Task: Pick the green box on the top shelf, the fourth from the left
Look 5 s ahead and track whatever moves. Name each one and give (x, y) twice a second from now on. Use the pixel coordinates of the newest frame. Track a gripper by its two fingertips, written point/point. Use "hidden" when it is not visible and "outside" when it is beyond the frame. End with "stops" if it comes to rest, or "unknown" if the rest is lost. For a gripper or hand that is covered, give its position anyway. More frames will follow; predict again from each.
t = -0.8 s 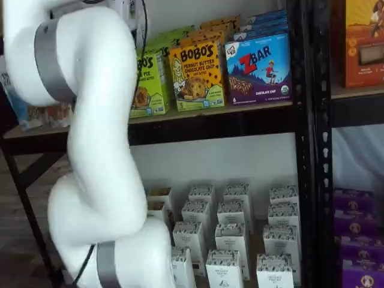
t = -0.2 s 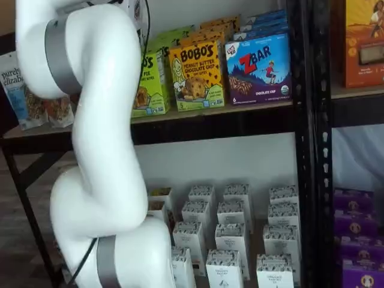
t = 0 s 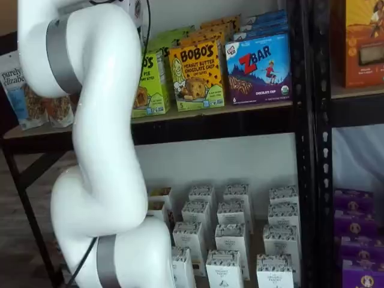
robot gripper: (124, 46)/(136, 44) (127, 46)/(139, 44) (131, 49)/(143, 47) (134, 54)/(145, 52) (136, 59)/(147, 56) (138, 64)/(148, 61) (140, 68)/(149, 64) stops

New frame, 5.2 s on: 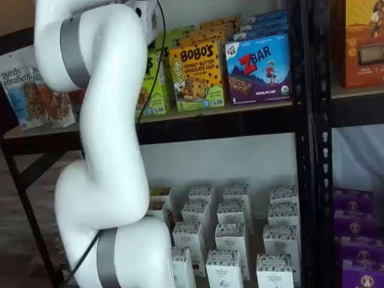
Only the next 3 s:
green Bobo's apple pie box: (147, 85) (148, 83) (146, 82) (139, 82) (132, 83) (126, 87) (126, 97)
robot gripper: (142, 70)/(146, 67) (142, 70)/(146, 66) (140, 67)/(145, 64) (135, 66)/(140, 63) (129, 67)/(134, 63) (124, 71)/(130, 67) (126, 82)/(131, 77)

